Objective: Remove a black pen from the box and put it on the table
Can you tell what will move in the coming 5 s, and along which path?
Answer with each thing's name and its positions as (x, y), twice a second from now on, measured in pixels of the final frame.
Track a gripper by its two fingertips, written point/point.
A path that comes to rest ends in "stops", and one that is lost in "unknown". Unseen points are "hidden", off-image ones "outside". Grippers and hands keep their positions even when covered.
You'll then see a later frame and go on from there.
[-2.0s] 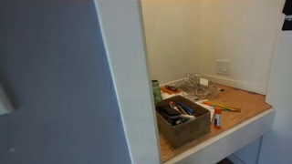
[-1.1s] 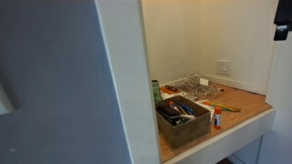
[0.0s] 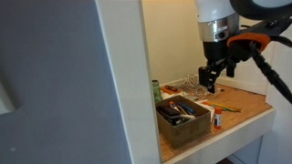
gripper: (228, 76)/(211, 90) (221, 75)/(204, 89) (217, 77)/(200, 89) (203, 87)/(188, 97) (190, 95)/(182, 100) (190, 99)/(182, 104) (189, 105)/(184, 108) (188, 107)/(184, 110) (188, 108)/(184, 111) stops

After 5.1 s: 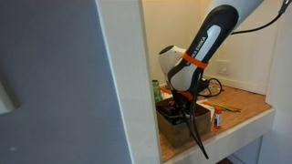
black pen: hidden hidden hidden hidden hidden (182, 89) (195, 90) (211, 90) (223, 92) (228, 98) (234, 103)
gripper: (188, 110)/(183, 113) (187, 109)/(183, 112) (186, 109)/(182, 112) (185, 110)/(183, 111) (180, 102)/(178, 104) (175, 86)/(173, 87) (189, 75)/(187, 77) (208, 76)/(207, 78) (220, 86)/(218, 87) (223, 90)/(222, 92) (225, 96)/(223, 98)

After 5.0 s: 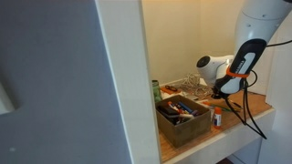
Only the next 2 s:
gripper: (225, 96)/(223, 98) (224, 93)/(217, 100) (223, 84)/(212, 94) (224, 78)/(209, 87) (221, 75)/(205, 84)

